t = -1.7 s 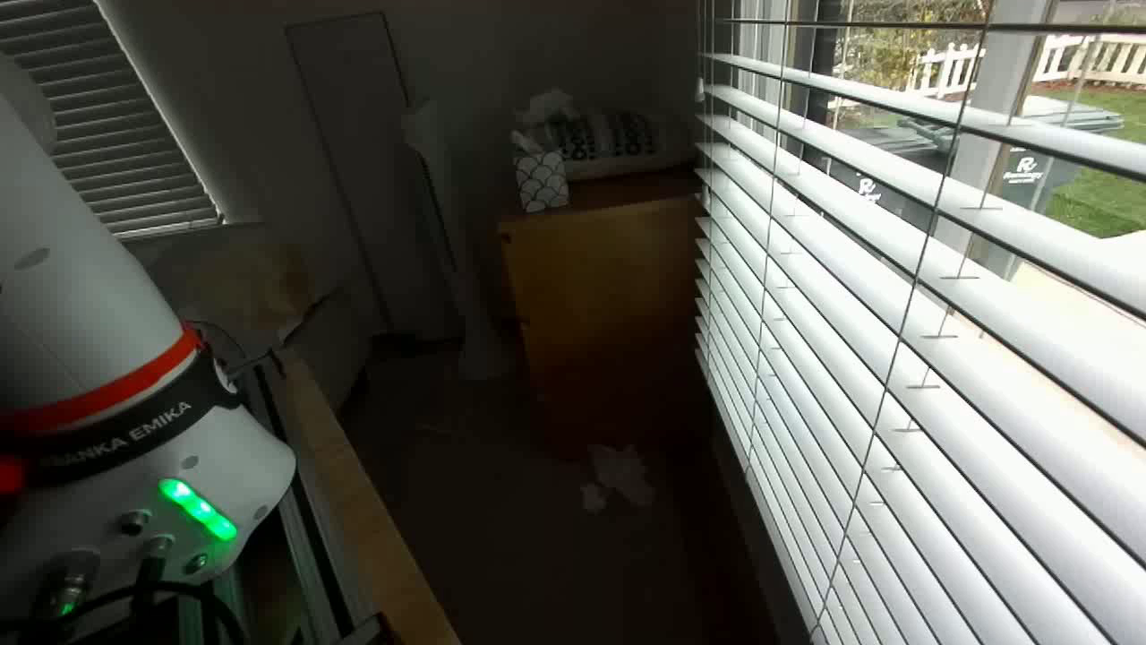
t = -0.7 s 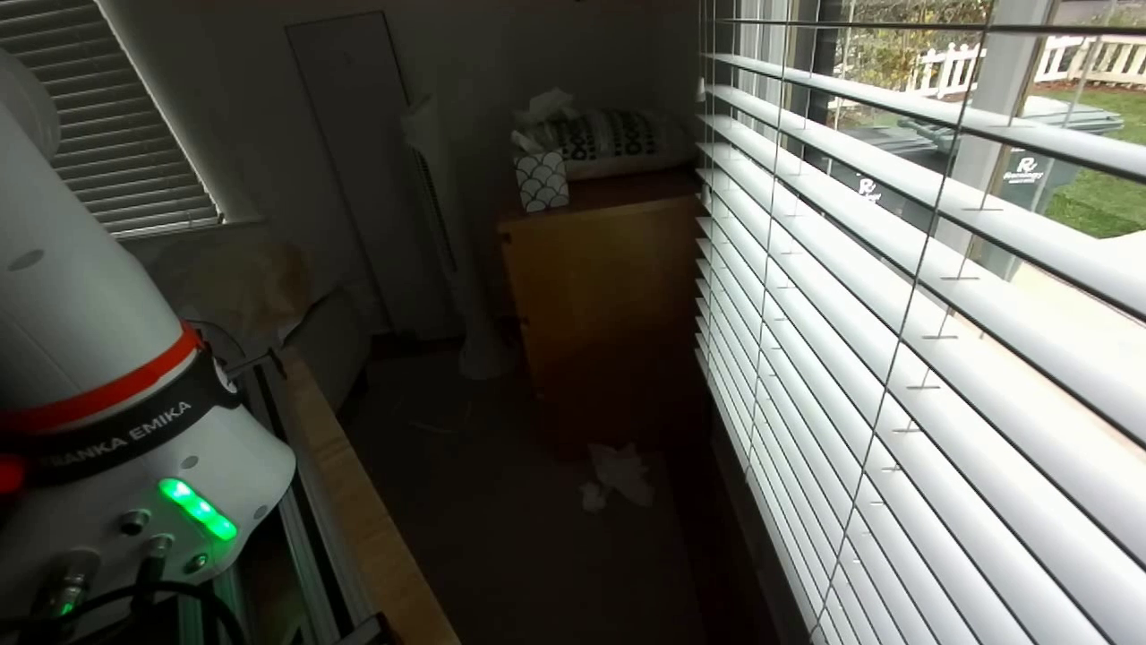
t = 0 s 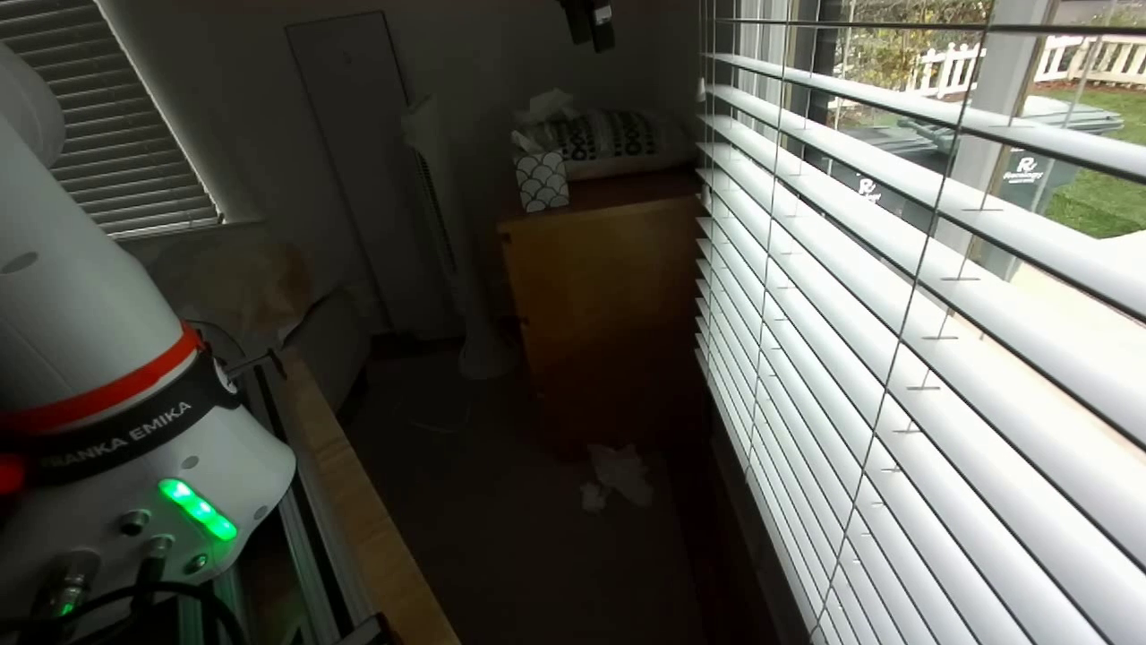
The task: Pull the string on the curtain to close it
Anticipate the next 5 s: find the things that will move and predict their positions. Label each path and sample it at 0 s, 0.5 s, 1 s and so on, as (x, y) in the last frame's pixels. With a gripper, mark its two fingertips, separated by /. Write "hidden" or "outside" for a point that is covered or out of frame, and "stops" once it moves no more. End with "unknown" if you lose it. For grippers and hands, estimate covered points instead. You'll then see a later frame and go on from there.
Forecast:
black robot gripper: (605, 48)/(582, 41) (625, 61)/(603, 55) (644, 74)/(624, 70) (654, 83)/(635, 76) (658, 90)/(640, 77) (660, 91)/(642, 76) (661, 90)/(643, 75) (673, 91)/(655, 77) (684, 95)/(668, 81) (696, 98)/(681, 85) (700, 97)/(689, 88)

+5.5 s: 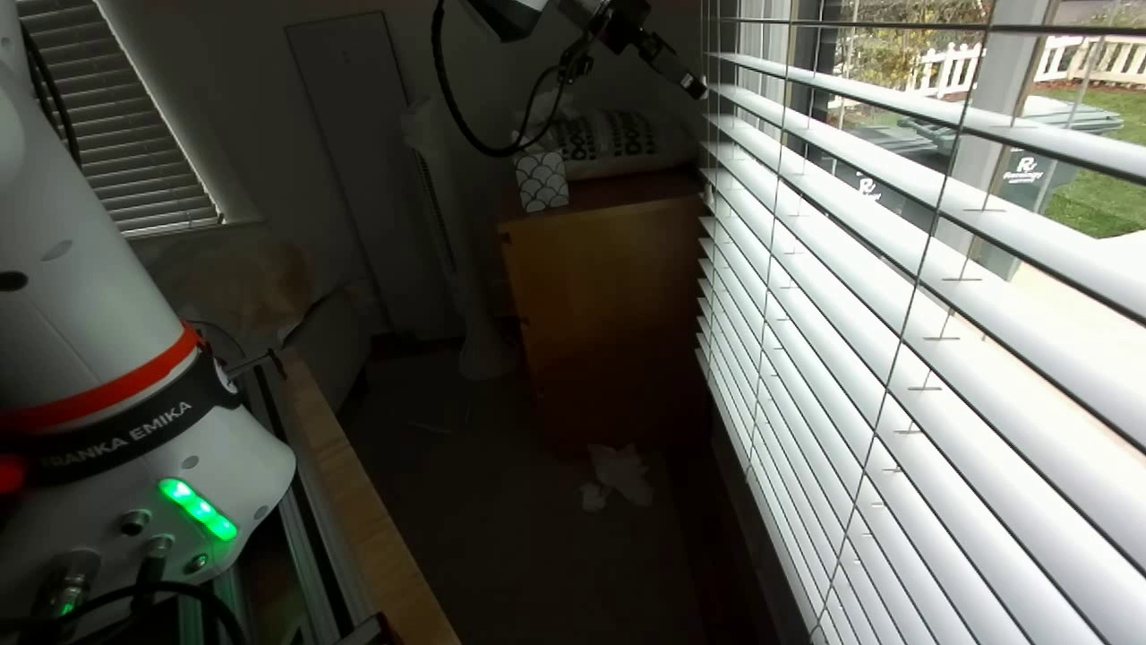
white blind cord with tassel: (704, 88) (700, 91) (679, 103) (661, 127) (655, 152) (651, 179) (646, 200) (644, 211) (644, 219) (654, 220) (676, 217)
white blind cord with tassel: (702, 195) (702, 195) (693, 181) (694, 158) (700, 134) (702, 103) (710, 77) (710, 65) (713, 57) stops
black robot gripper: (702, 95)/(697, 90) (699, 98)/(693, 93) (679, 114)/(674, 109) (658, 138)/(654, 132) (651, 163)/(648, 157) (647, 188)/(644, 183) (642, 211)/(641, 206) (641, 222)/(639, 216) (641, 229)/(638, 223) (643, 237)/(638, 222) (641, 240)/(634, 215)

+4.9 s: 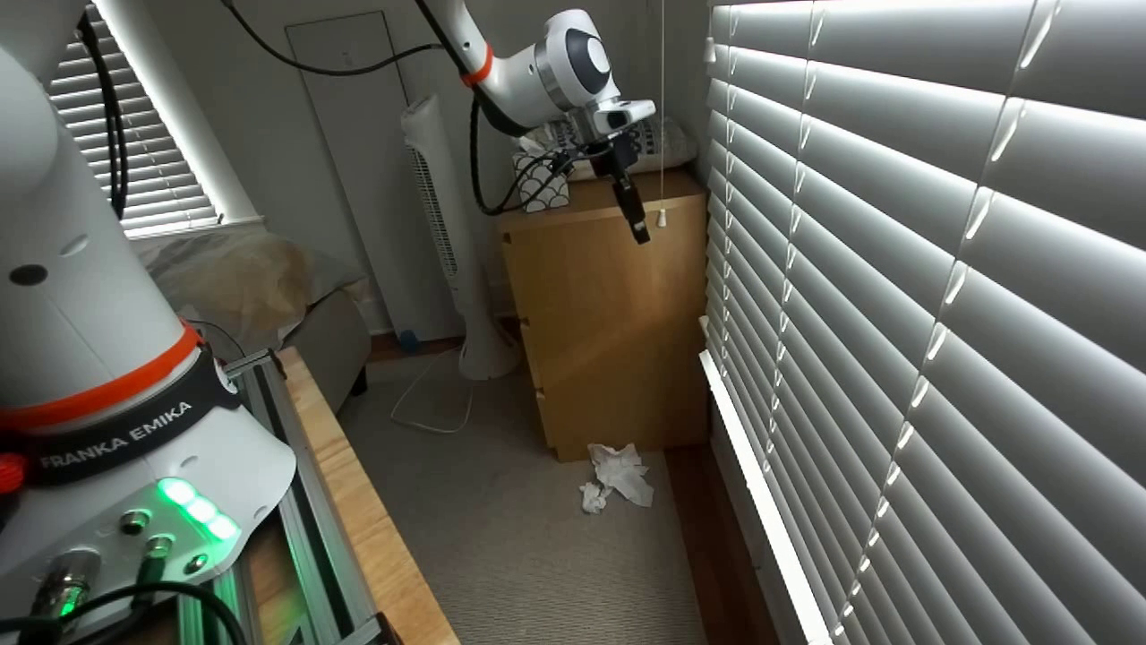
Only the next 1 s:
white blind cord with tassel: (663, 217) (710, 217) (700, 222)
black robot gripper: (643, 242)/(636, 217) (635, 230)/(628, 207) (596, 158)/(593, 138)

